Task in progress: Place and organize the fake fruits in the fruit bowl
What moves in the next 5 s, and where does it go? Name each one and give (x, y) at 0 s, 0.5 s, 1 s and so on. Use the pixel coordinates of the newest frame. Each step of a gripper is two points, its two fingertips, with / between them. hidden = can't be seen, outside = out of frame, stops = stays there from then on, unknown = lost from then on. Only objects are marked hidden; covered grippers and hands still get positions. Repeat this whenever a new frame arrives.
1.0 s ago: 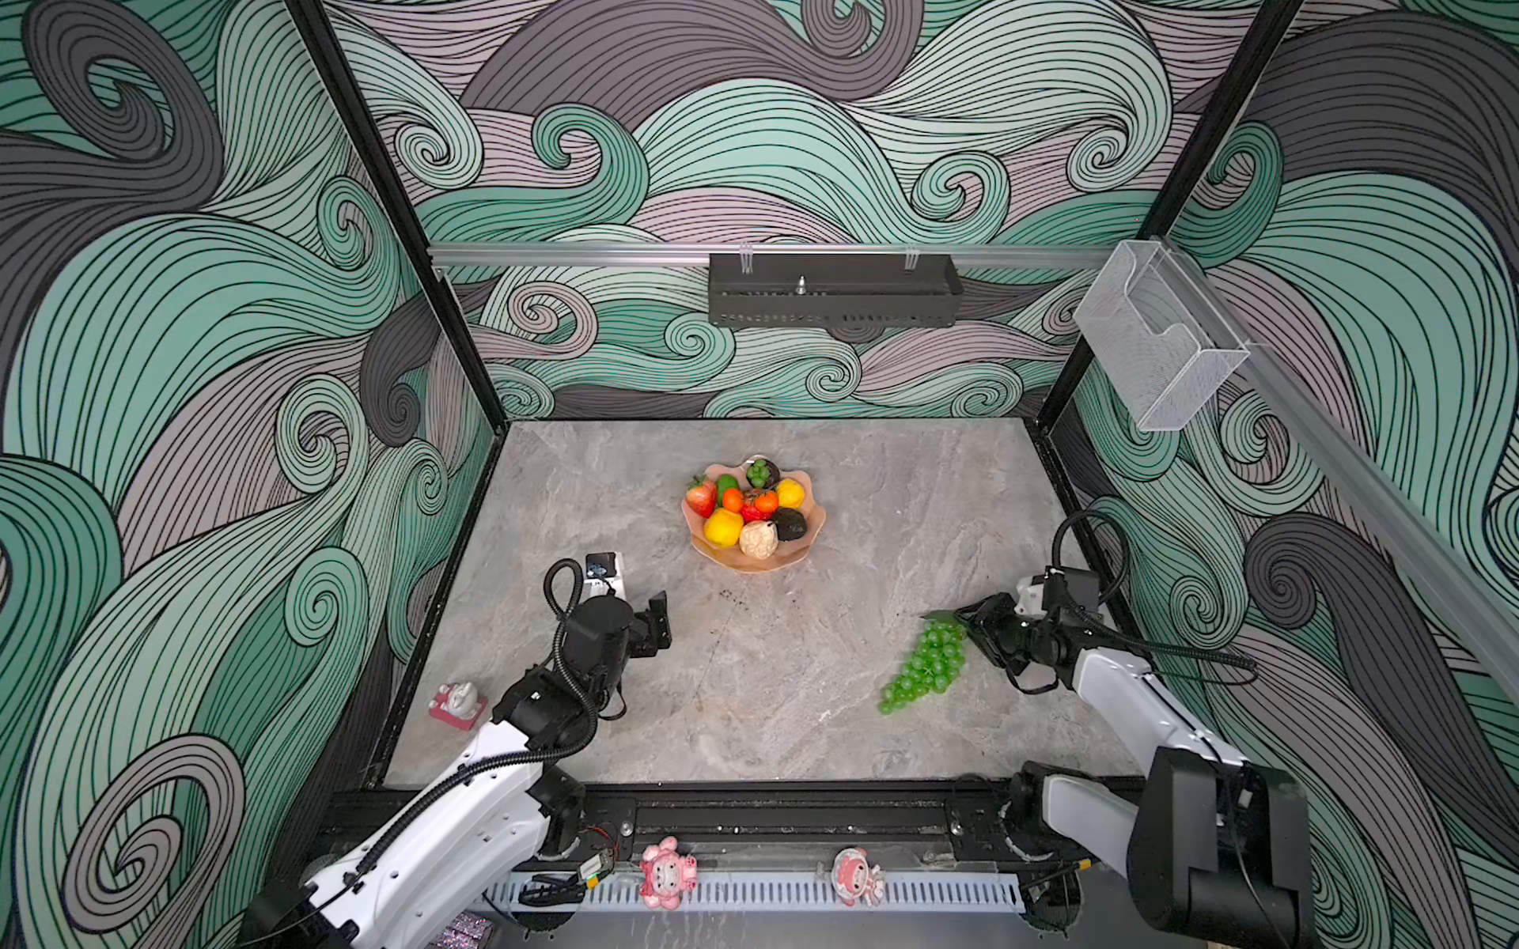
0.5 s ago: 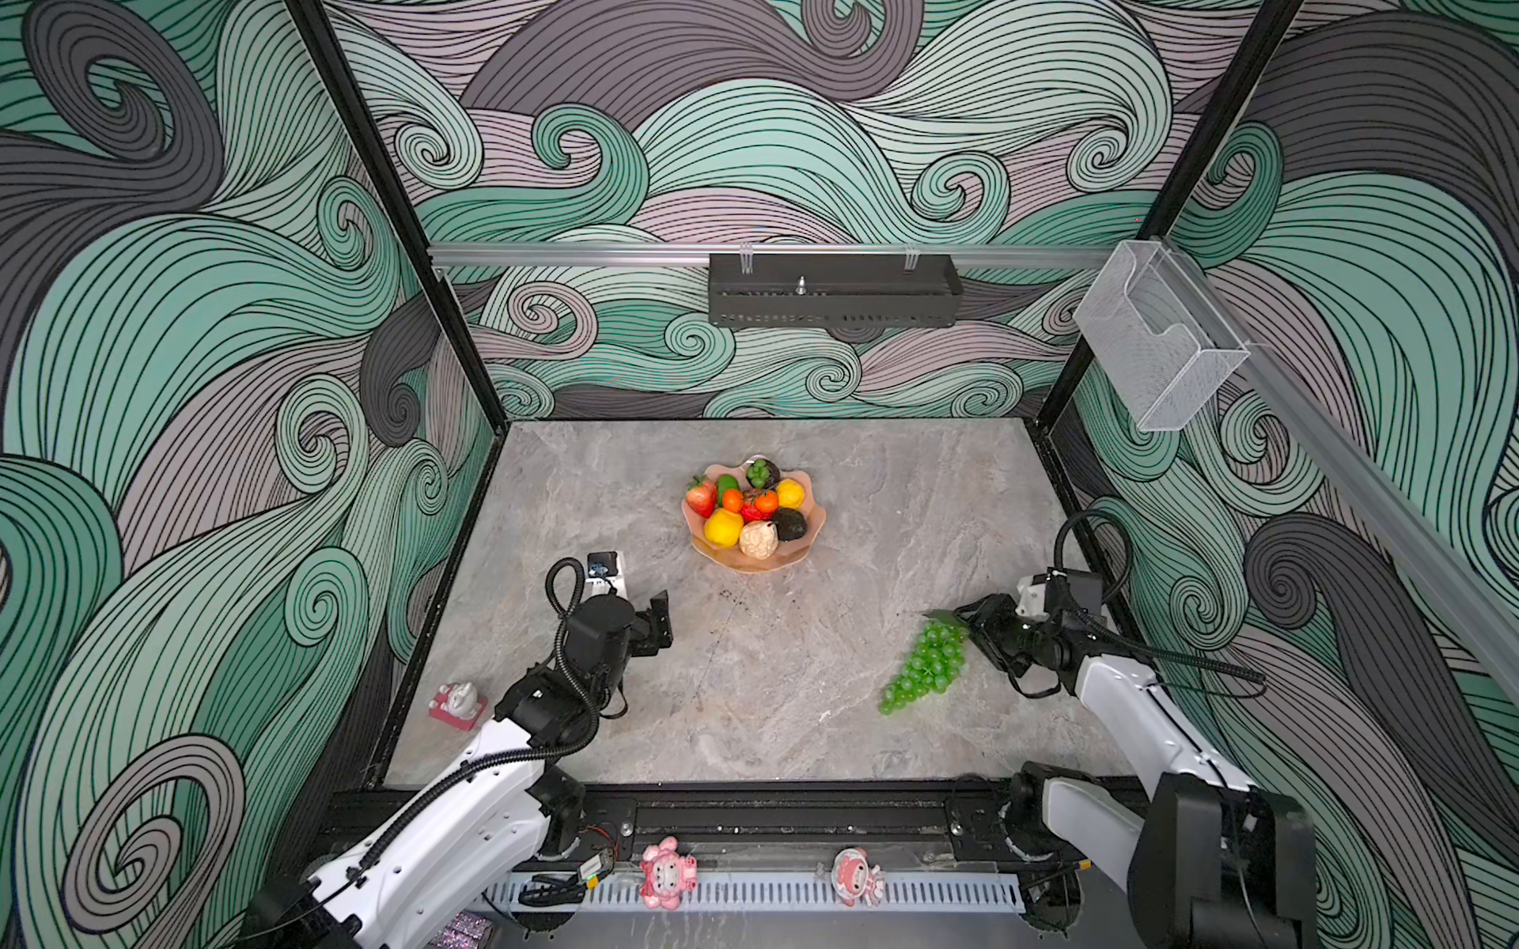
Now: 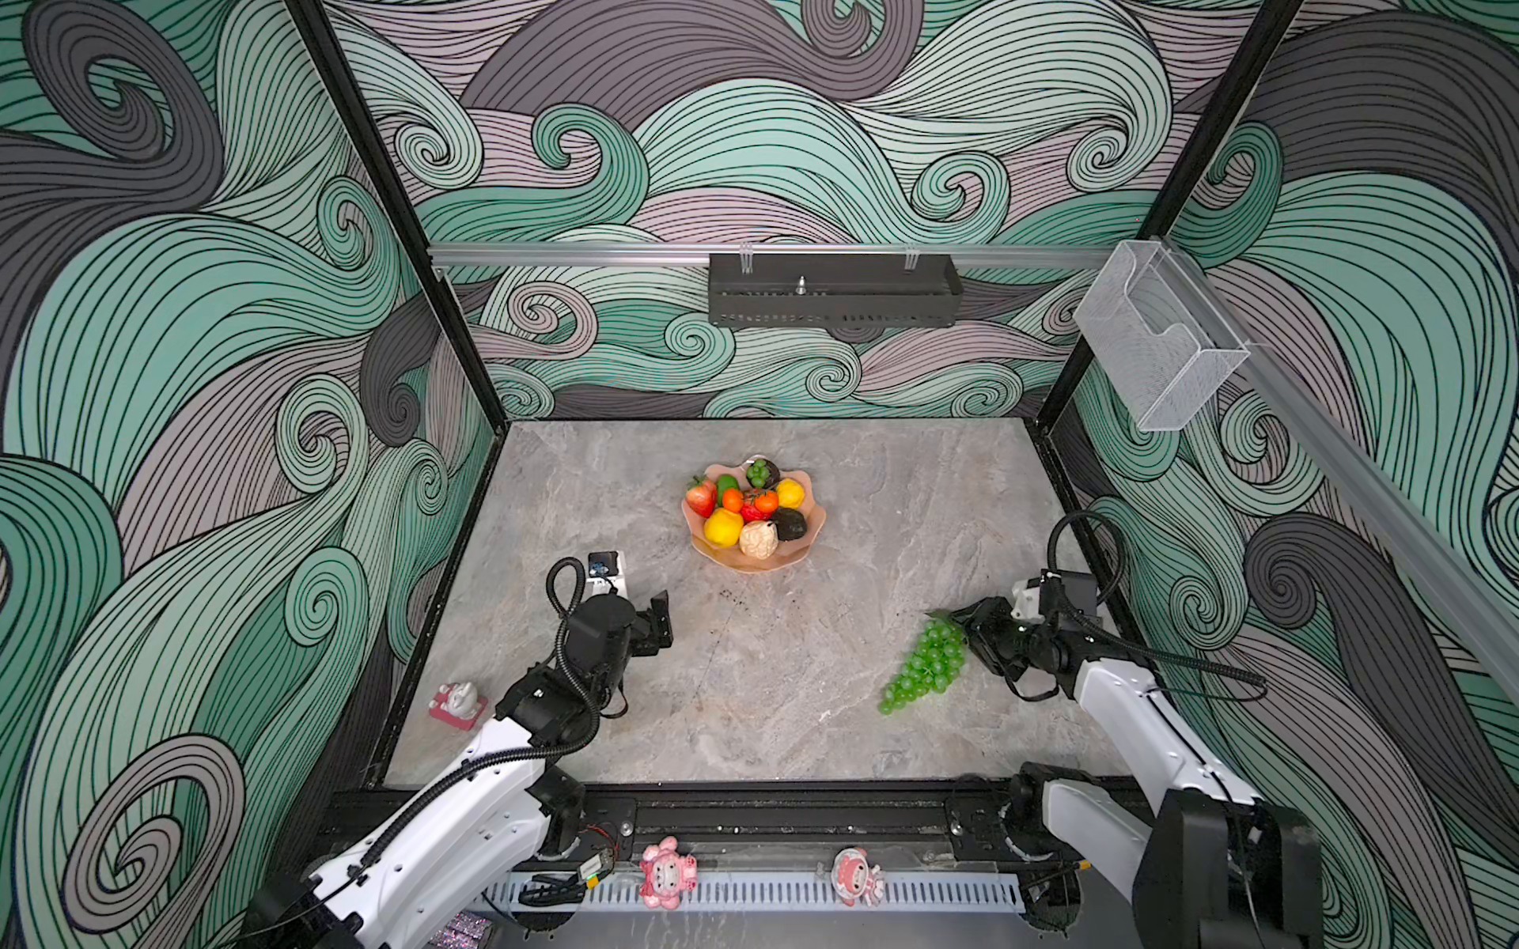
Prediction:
green grape bunch: (928, 660) (928, 660) (928, 657) (921, 628) (873, 579) (802, 542) (739, 510) (711, 492) (706, 498) (714, 520) (724, 536)
robot's right gripper: (948, 616)/(963, 638) (952, 621)/(959, 631) (959, 622)/(960, 623) (942, 594)/(943, 595) (881, 560)/(882, 561) (807, 518)/(808, 518) (742, 471)/(743, 471) (707, 455)/(708, 455) (698, 468)/(699, 468) (708, 502)/(709, 502) (726, 509)/(727, 509)

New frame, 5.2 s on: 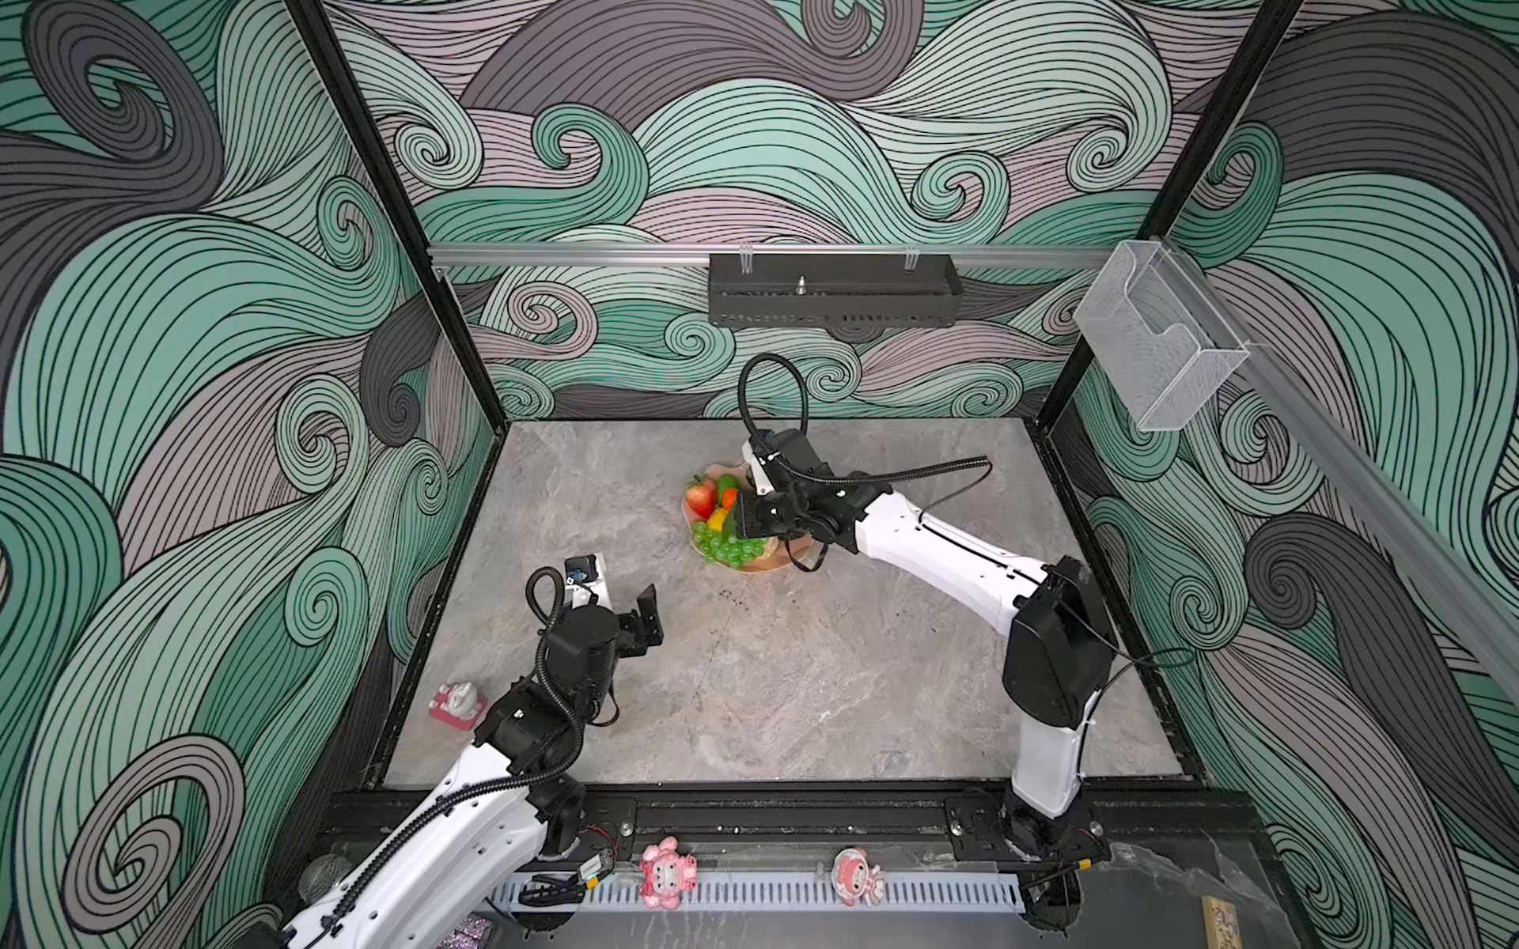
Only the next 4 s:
robot's left gripper: (593, 596)/(652, 588) (594, 596)/(653, 589) (594, 597)/(653, 589) (594, 597)/(653, 589) (594, 597)/(653, 589) (594, 597)/(654, 590) (590, 595)/(653, 588) (563, 553)/(628, 545) (541, 559)/(600, 555)
robot's right gripper: (737, 514)/(738, 514) (749, 523)/(753, 523) (758, 537)/(762, 536) (762, 540)/(767, 540) (774, 547)/(783, 547) (769, 550)/(791, 551) (784, 538)/(830, 537) (931, 534)/(997, 537) (981, 554)/(1044, 566)

